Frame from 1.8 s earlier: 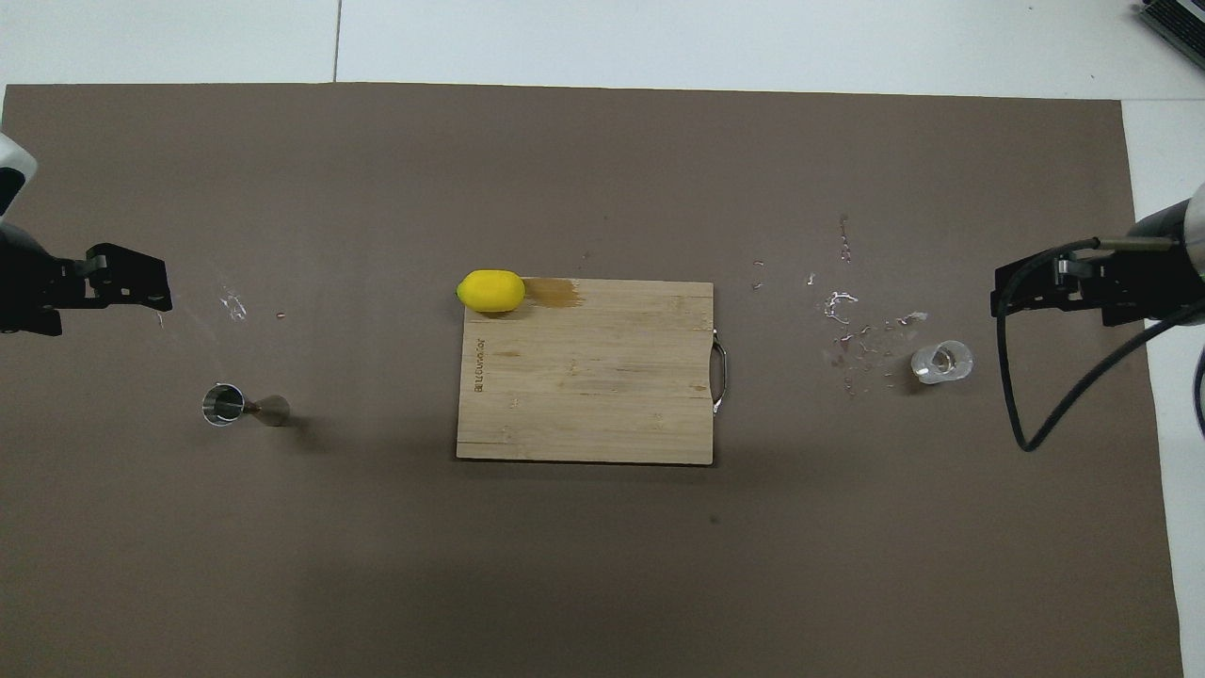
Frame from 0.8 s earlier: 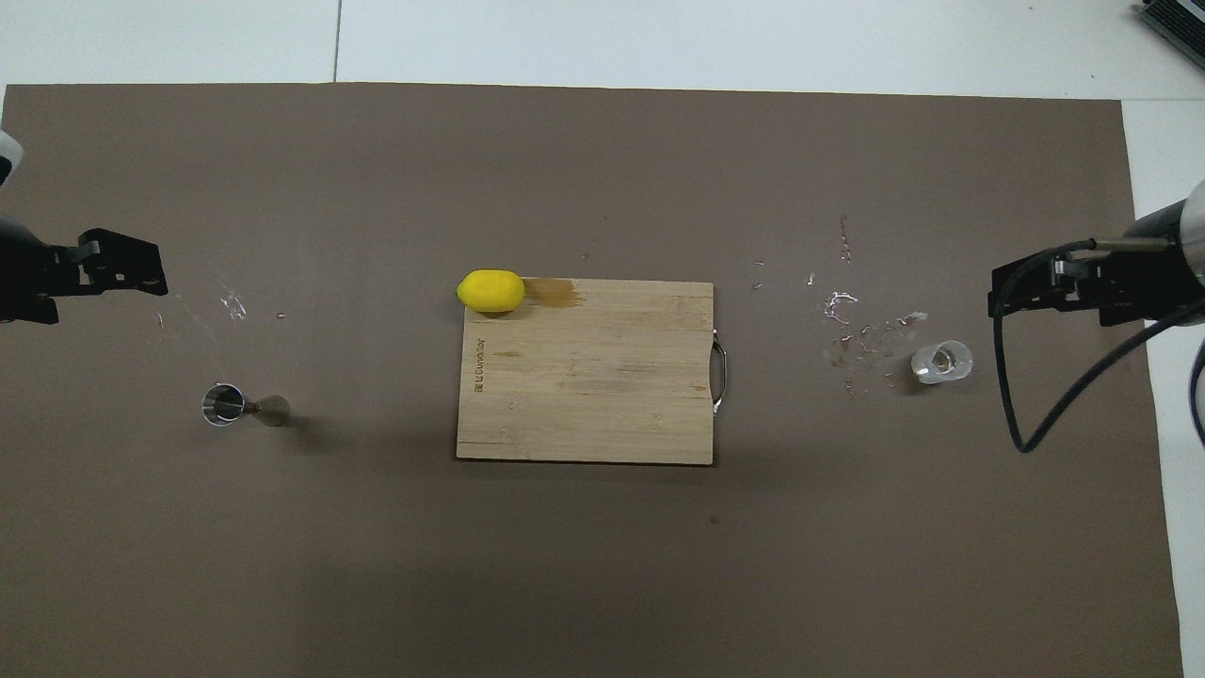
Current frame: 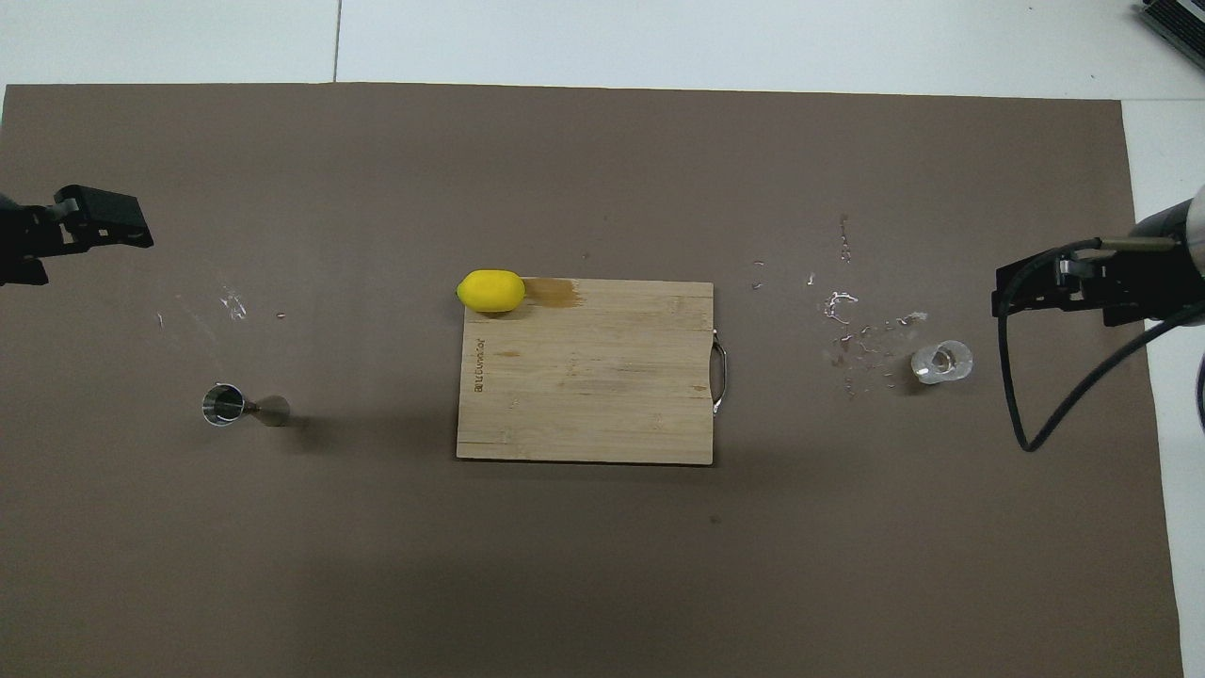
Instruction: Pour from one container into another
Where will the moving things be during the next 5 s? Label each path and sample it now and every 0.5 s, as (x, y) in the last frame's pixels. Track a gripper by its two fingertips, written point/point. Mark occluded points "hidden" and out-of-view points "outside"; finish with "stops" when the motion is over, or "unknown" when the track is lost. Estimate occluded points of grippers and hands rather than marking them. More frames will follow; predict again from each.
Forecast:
robot's left gripper: (137, 233)/(39, 269) (137, 244)/(53, 274) (179, 303)/(95, 328) (222, 337)/(145, 365) (159, 341)/(112, 357) (159, 344)/(148, 325) (147, 377)/(151, 320) (192, 413)/(198, 344) (202, 425)/(210, 352) (219, 425)/(228, 351) (226, 429)/(236, 357)
robot's right gripper: (1106, 312)/(1000, 304) (1116, 313)/(1008, 304) (1116, 313)/(1009, 304) (1115, 313)/(1009, 304) (1112, 313)/(1005, 305) (1108, 311)/(1002, 302) (1078, 293)/(979, 284) (1064, 299)/(967, 288) (1063, 324)/(966, 314) stops

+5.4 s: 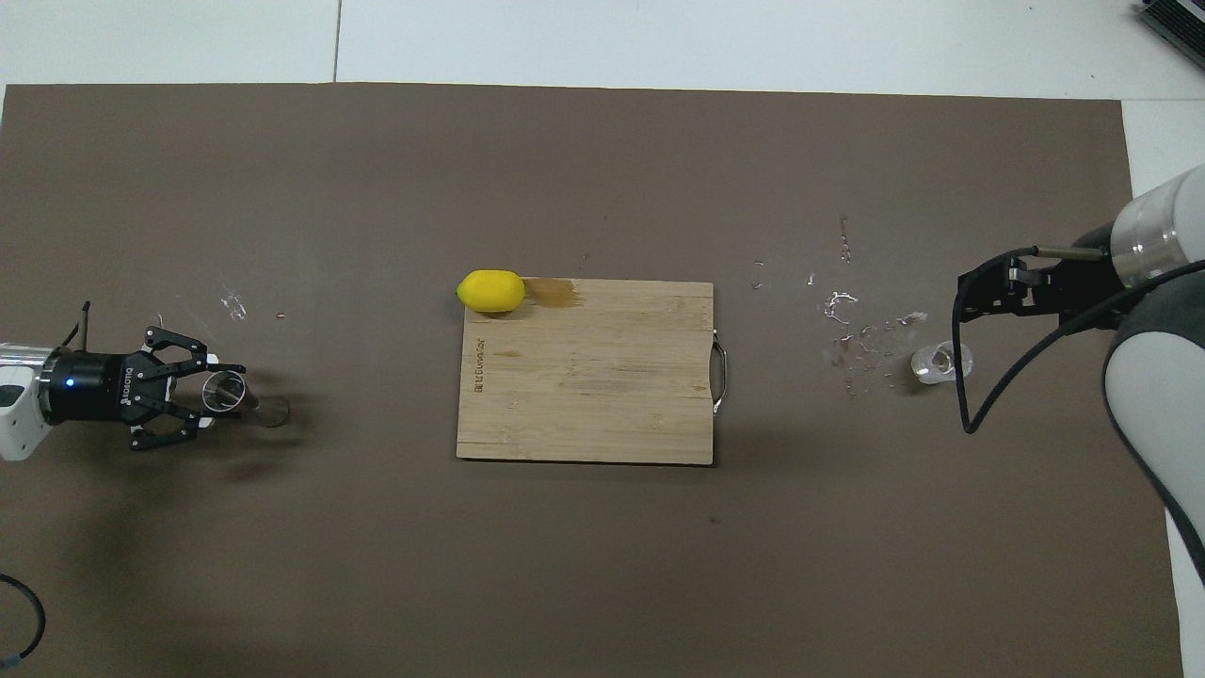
metal jigger: (245, 399) (264, 380) (283, 361) (354, 346) (436, 332) (489, 328) (574, 325) (630, 324) stops
robot's left gripper: (236, 411)/(241, 370) (238, 398)/(241, 358) (269, 372)/(271, 331) (361, 347)/(364, 305) (435, 342)/(438, 299) (509, 336)/(510, 294) (588, 329)/(585, 287) (659, 336)/(650, 294) (654, 336)/(645, 296) (651, 338)/(641, 298) (641, 358)/(623, 289)
robot's right gripper: (1060, 322)/(965, 311) (1060, 321)/(964, 310) (1060, 320)/(965, 308) (1059, 322)/(964, 310) (1053, 318)/(961, 296) (1063, 336)/(989, 286) (1029, 345)/(988, 277) (1017, 338)/(1001, 265) (996, 362)/(987, 293) (975, 385)/(968, 319) (941, 391)/(936, 327)

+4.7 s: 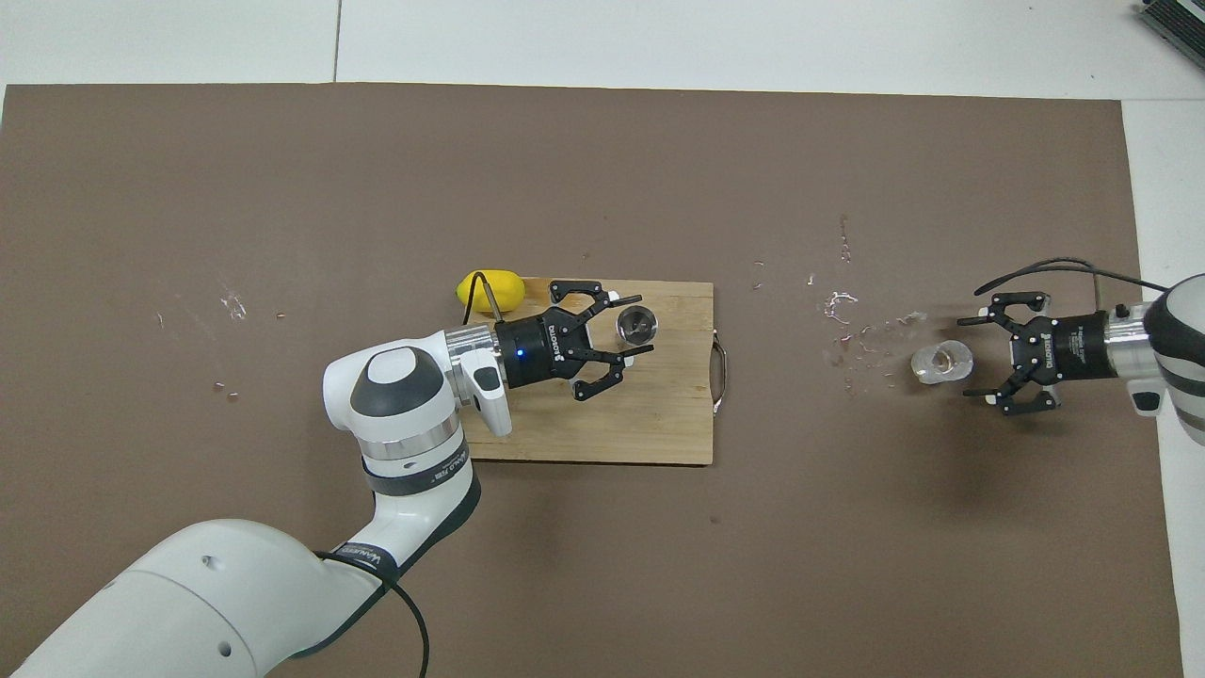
small clear glass: (941, 363) (941, 363) (940, 358) (924, 345) (876, 333) (823, 319) (773, 307) (712, 316) (663, 329) (665, 323) hidden
robot's left gripper: (647, 346)/(633, 291) (622, 358)/(604, 289) (520, 387)/(511, 317) (354, 435)/(366, 362) (148, 453)/(178, 376) outside/(12, 362) (6, 410)/outside (170, 335)/(96, 302) (150, 306)/(69, 286) (66, 310)/outside (73, 317)/outside
robot's right gripper: (960, 392)/(953, 328) (938, 395)/(933, 331) (925, 375)/(924, 340) (918, 359)/(917, 322) (863, 353)/(861, 316) (808, 345)/(806, 307) (752, 333)/(751, 294) (696, 345)/(695, 306) (674, 352)/(670, 312) (681, 342)/(676, 302) (683, 332)/(675, 291)

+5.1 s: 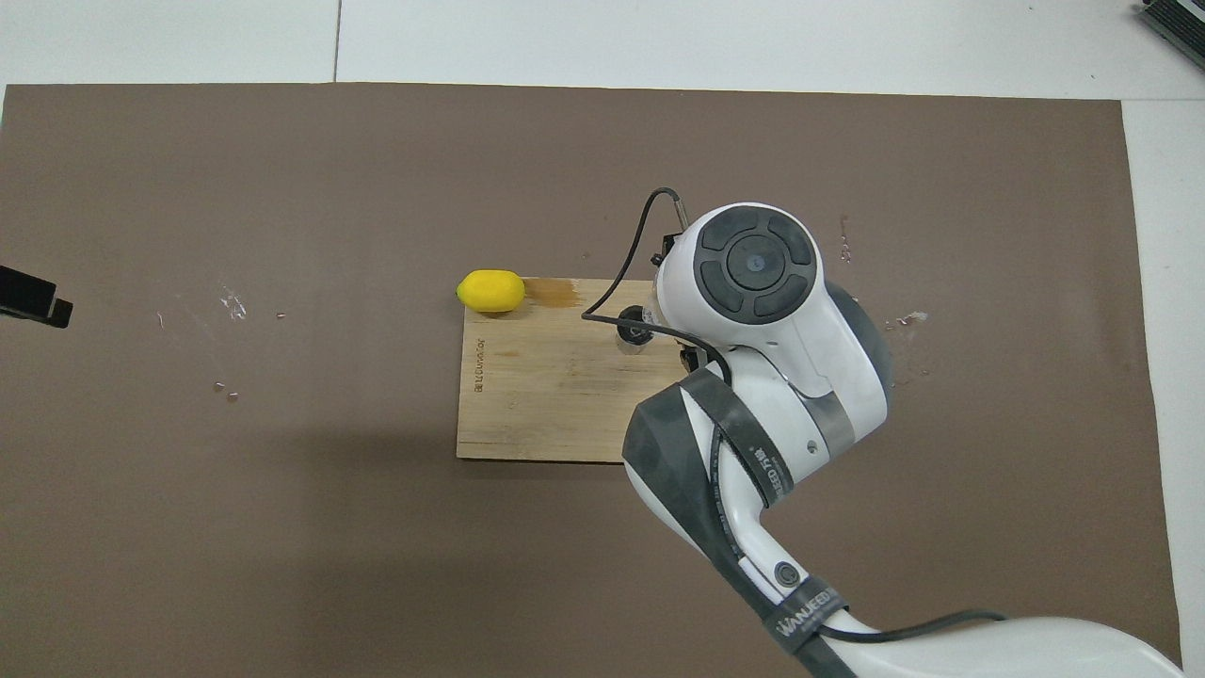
small clear glass: hidden hidden hidden (697, 294) (804, 292) (892, 323) (924, 346) (919, 353) stops
robot's left gripper: (57, 313)/outside (66, 294)/outside (47, 296)/outside (12, 314)/outside (30, 324)/outside (115, 307)/(6, 313) (109, 308)/outside (100, 309)/outside stops
robot's right gripper: (683, 331)/(674, 291) (684, 333)/(674, 292) (681, 335)/(674, 294) (701, 320)/(700, 281) (794, 320)/(789, 282) (885, 344)/(878, 307) (916, 367)/(909, 332) (902, 373)/(897, 338) (938, 385)/(934, 320) (976, 373)/(964, 305) (929, 375)/(882, 319)

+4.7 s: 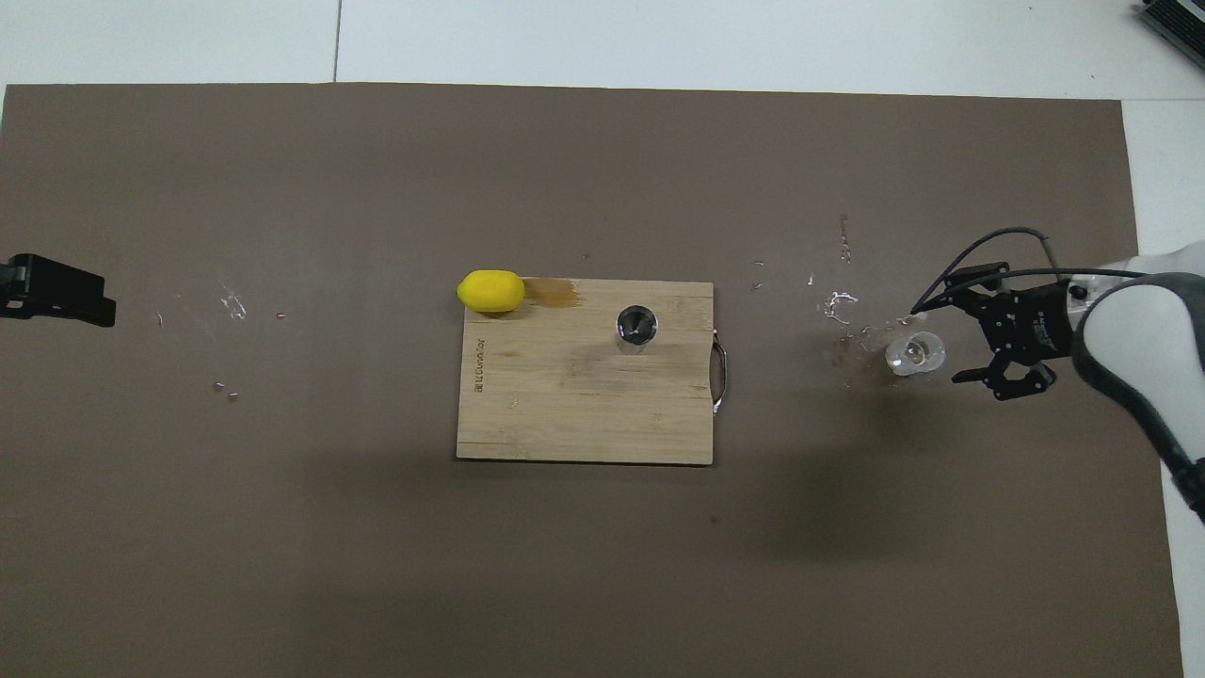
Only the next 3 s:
robot's right gripper: (956, 373)/(926, 308) (916, 374)/(856, 329) (943, 335)/(858, 313) (1020, 304)/(921, 292) (1032, 317)/(932, 304) (1022, 325)/(924, 311) (1020, 328)/(922, 315)

